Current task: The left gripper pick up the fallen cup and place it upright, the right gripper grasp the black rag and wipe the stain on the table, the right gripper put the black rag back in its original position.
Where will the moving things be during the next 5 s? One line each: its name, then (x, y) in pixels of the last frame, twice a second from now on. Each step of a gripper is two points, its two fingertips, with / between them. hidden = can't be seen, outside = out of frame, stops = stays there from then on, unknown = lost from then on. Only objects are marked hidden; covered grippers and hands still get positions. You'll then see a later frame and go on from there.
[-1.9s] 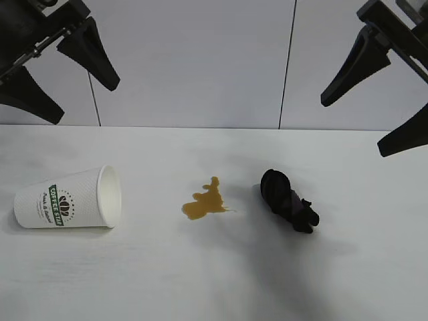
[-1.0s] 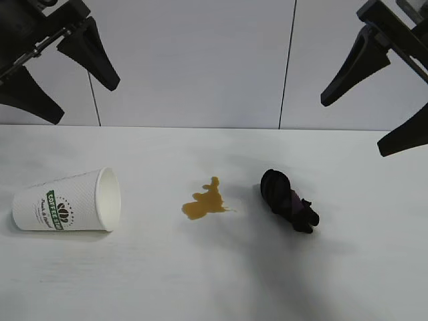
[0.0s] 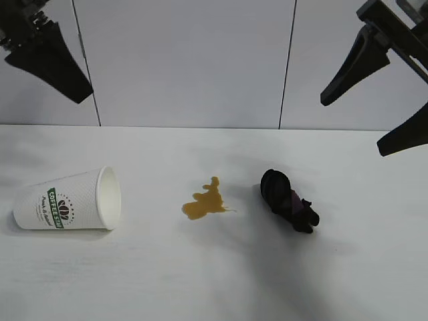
white paper coffee cup: (70, 201) (69, 202) (69, 201) (69, 201) (69, 201) (69, 201) (69, 201) (75, 197) (117, 146) (116, 107) (94, 80)
robot's left gripper: (82, 91)/(82, 105) (92, 118)/(76, 150) (85, 147)/(72, 179) (89, 153)/(75, 185) (99, 156)/(83, 189) (100, 177)/(85, 209) (107, 195)/(92, 227) (108, 199)/(95, 226) (147, 135)/(147, 163) (131, 85)/(143, 98) (114, 58)/(115, 66)

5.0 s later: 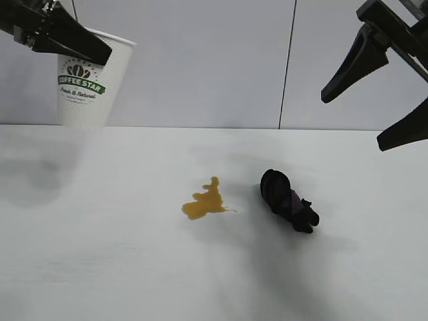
white paper coffee cup: (92, 78) (95, 58) (99, 81) (104, 89) (104, 88) (104, 116) (92, 154) (86, 166) stops
robot's left gripper: (110, 58)/(111, 66) (106, 34)/(107, 40) (114, 66)/(115, 72) (117, 67)/(117, 75) (118, 64)/(118, 74) (119, 96)/(120, 112) (109, 133)/(114, 153) (104, 144)/(110, 166) (101, 147)/(107, 168) stops

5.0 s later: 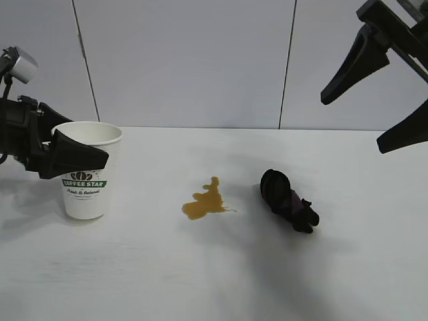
robot's left gripper: (100, 147)/(108, 168) (100, 147)/(109, 168) (100, 147)/(109, 168) (97, 146)/(108, 164) (76, 122)/(87, 142) (55, 94)/(70, 107) outside outside stops

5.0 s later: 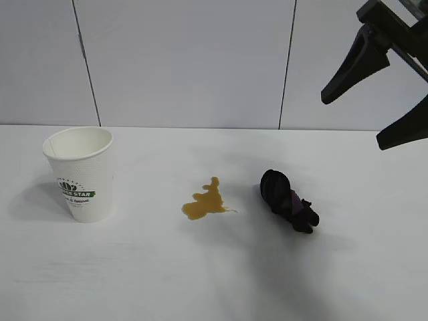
black rag: (288, 201) (288, 201) (288, 201) (288, 201) (288, 201) (288, 201) (287, 201) (284, 197) (281, 186) (231, 174) (177, 169)
robot's right gripper: (339, 114)/(374, 142) (339, 114)/(374, 141) (343, 119)/(378, 143) (352, 143)/(387, 160) (279, 168)/(312, 173) (270, 203)/(301, 205) (281, 202)/(295, 203) (278, 197)/(292, 198) (284, 195)/(288, 195) (232, 173)/(236, 173) (177, 166)/(181, 167)

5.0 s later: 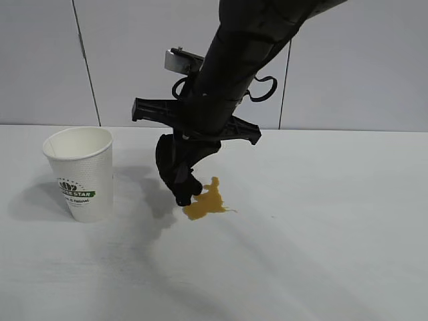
black rag: (177, 169) (187, 197) (202, 195) (233, 191) (228, 190) (197, 190) (205, 189) (246, 187) (262, 201) (212, 175) (209, 180)
robot's right gripper: (177, 166)/(181, 167) (185, 194)/(189, 194) (194, 193)/(198, 193) (235, 192)/(239, 191) (231, 190)/(235, 190) (192, 184)/(196, 184) (207, 193)/(211, 193) (253, 193)/(257, 192) (268, 208)/(272, 207) (206, 169)/(209, 170) (208, 179)/(212, 179)

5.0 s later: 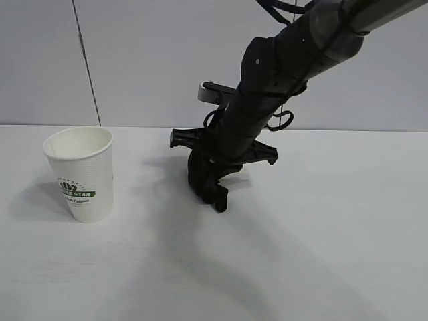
black rag: (206, 180) (246, 179) (282, 202) (277, 206) stops
robot's right gripper: (207, 179)/(211, 179) (249, 180)/(253, 181) (282, 207)/(286, 207) (261, 208)/(289, 209) (246, 160)/(282, 166) outside/(317, 9) outside stops

